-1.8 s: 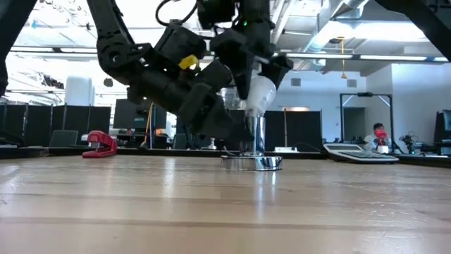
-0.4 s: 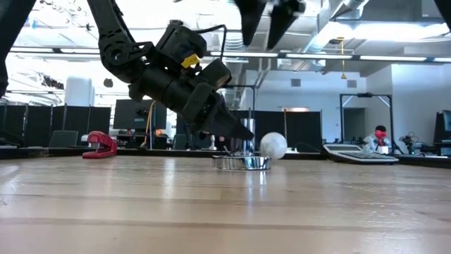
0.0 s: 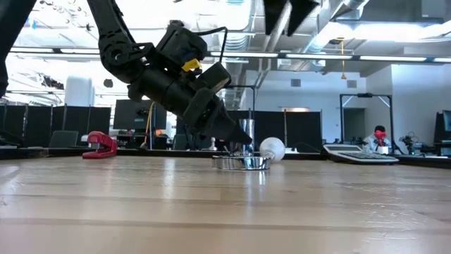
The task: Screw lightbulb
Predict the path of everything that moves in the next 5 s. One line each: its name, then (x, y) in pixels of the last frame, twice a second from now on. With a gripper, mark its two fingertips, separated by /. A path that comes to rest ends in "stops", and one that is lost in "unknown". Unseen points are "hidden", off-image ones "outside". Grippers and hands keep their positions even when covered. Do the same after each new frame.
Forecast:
white lightbulb: (271, 150) (255, 149) (252, 149) (258, 149) (261, 147) (264, 123) (262, 78) (260, 55) (258, 40) stops
left gripper: (252, 141)/(249, 137) (254, 134)/(248, 131) (248, 115)/(240, 118) (230, 109)/(222, 112) (225, 114)/(218, 117) (230, 109)/(223, 112) (247, 70)/(243, 82) (255, 41)/(248, 62) (258, 19)/(247, 49) stops
right gripper: (268, 35)/(289, 37) (266, 83)/(287, 90) (259, 125)/(276, 135) (252, 150)/(264, 161) (253, 152)/(266, 160) (267, 131)/(269, 138) (267, 93)/(264, 97) (263, 72)/(259, 76) (260, 59)/(255, 62) stops

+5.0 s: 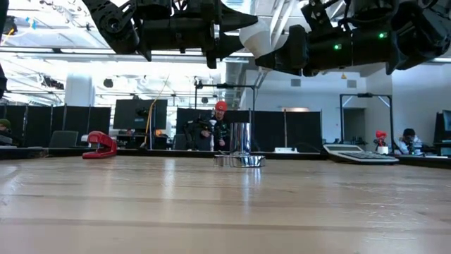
white lightbulb: (258, 40) (244, 67) (243, 84) (245, 100) (247, 101) (248, 99) (248, 98) (248, 98) (246, 98) stops
chrome lamp socket: (240, 147) (240, 147) (242, 147) (245, 147) (248, 147) (249, 147) (249, 147) (249, 147) (237, 147) stops
left gripper: (259, 19)/(245, 47) (248, 45)/(237, 63) (249, 64)/(239, 79) (254, 82)/(243, 94) (254, 83)/(244, 96) (254, 80)/(243, 94) stops
right gripper: (259, 59)/(255, 62) (258, 61)/(265, 71) (270, 90)/(275, 101) (287, 125)/(285, 135) (283, 117)/(286, 129) (256, 126)/(252, 132) (245, 129)/(240, 134) (236, 129)/(230, 135) (234, 133)/(231, 138) (255, 143)/(251, 149) (271, 146)/(267, 152)

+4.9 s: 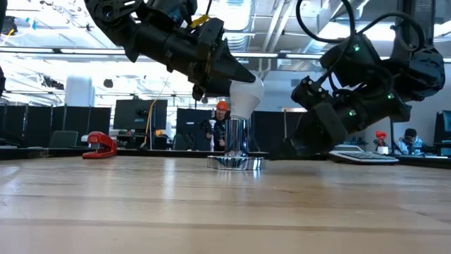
white lightbulb: (245, 97) (241, 96) (237, 95) (233, 93) (227, 92) (226, 95) stops
chrome lamp socket: (236, 147) (234, 147) (231, 147) (227, 147) (219, 147) (218, 147) stops
left gripper: (256, 79)/(242, 93) (252, 78)/(239, 91) (249, 76)/(235, 89) (244, 75)/(231, 86) (238, 75)/(226, 85) (238, 78)/(225, 88) (237, 78)/(224, 88) (236, 78)/(223, 88) (233, 76)/(222, 84) (222, 73)/(213, 83) (210, 70)/(204, 82)
right gripper: (272, 152)/(268, 157) (266, 122)/(263, 129) (260, 93)/(258, 100) (255, 70)/(254, 78) (256, 71)/(255, 77) (252, 67)/(252, 73) (235, 64)/(235, 69) (217, 60)/(218, 66) (208, 60)/(209, 66) stops

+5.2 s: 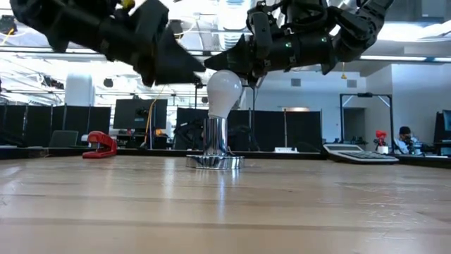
left gripper: (206, 69)/(200, 81) (214, 73)/(209, 82) (225, 66)/(219, 75) (225, 68)/(218, 77) (220, 76)/(214, 85) (212, 94)/(206, 101) (207, 89)/(201, 98) (208, 77)/(202, 86) (205, 83)/(199, 90) (202, 91)/(192, 100) (207, 78)/(198, 90)
right gripper: (204, 61)/(207, 67) (204, 61)/(207, 67) (204, 61)/(207, 67) (201, 60)/(205, 67) (200, 47)/(204, 55) (223, 9)/(226, 13) (277, 27)/(280, 31) (268, 44)/(270, 50) (253, 48)/(254, 54) (260, 28)/(258, 38) (263, 76)/(259, 96)

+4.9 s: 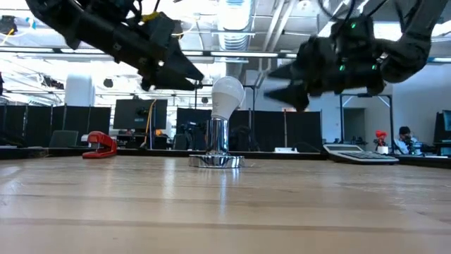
white lightbulb: (226, 98) (223, 99) (217, 99) (209, 97) (195, 148) (205, 148) (208, 148) (210, 148) (210, 148) (210, 148) (222, 148)
chrome lamp socket: (216, 147) (212, 146) (209, 146) (206, 146) (127, 144) (127, 144) (127, 144) (127, 144) (159, 145) (187, 145) (191, 145)
left gripper: (204, 78)/(195, 89) (216, 80)/(208, 92) (217, 87)/(208, 100) (209, 92)/(199, 104) (197, 86)/(190, 95) (166, 94)/(156, 97) (154, 105)/(139, 114) (143, 116)/(121, 130) (161, 140)/(149, 141) (180, 139)/(185, 133) (181, 128)/(183, 123)
right gripper: (268, 74)/(264, 95) (246, 85)/(241, 103) (227, 85)/(227, 102) (214, 79)/(219, 97) (209, 92)/(205, 105) (212, 110)/(210, 124) (209, 105)/(205, 120) (206, 101)/(199, 116) (214, 109)/(210, 123) (221, 108)/(236, 109) (212, 101)/(227, 103)

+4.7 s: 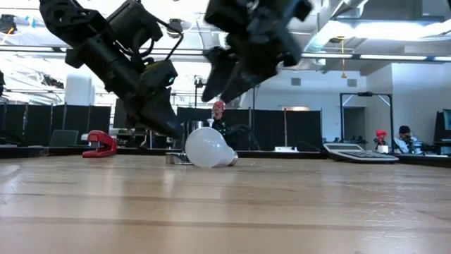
white lightbulb: (209, 147) (233, 149) (256, 150) stops
left gripper: (180, 137)/(186, 132) (181, 119)/(181, 116) (181, 102)/(176, 99) (219, 117)/(215, 114) (247, 144)/(244, 138) (244, 134)/(240, 129) (234, 121)/(231, 117) (241, 153)/(238, 146) (232, 145)/(234, 139) (233, 143)/(239, 137) (242, 158)/(237, 154)
right gripper: (203, 101)/(222, 103) (220, 101)/(232, 102) (238, 100)/(242, 102) (258, 64)/(257, 85) (270, 48)/(265, 73) (270, 47)/(265, 73) (270, 47)/(265, 72) (272, 49)/(267, 74) (274, 48)/(268, 74) (275, 46)/(269, 73) (277, 46)/(270, 72)

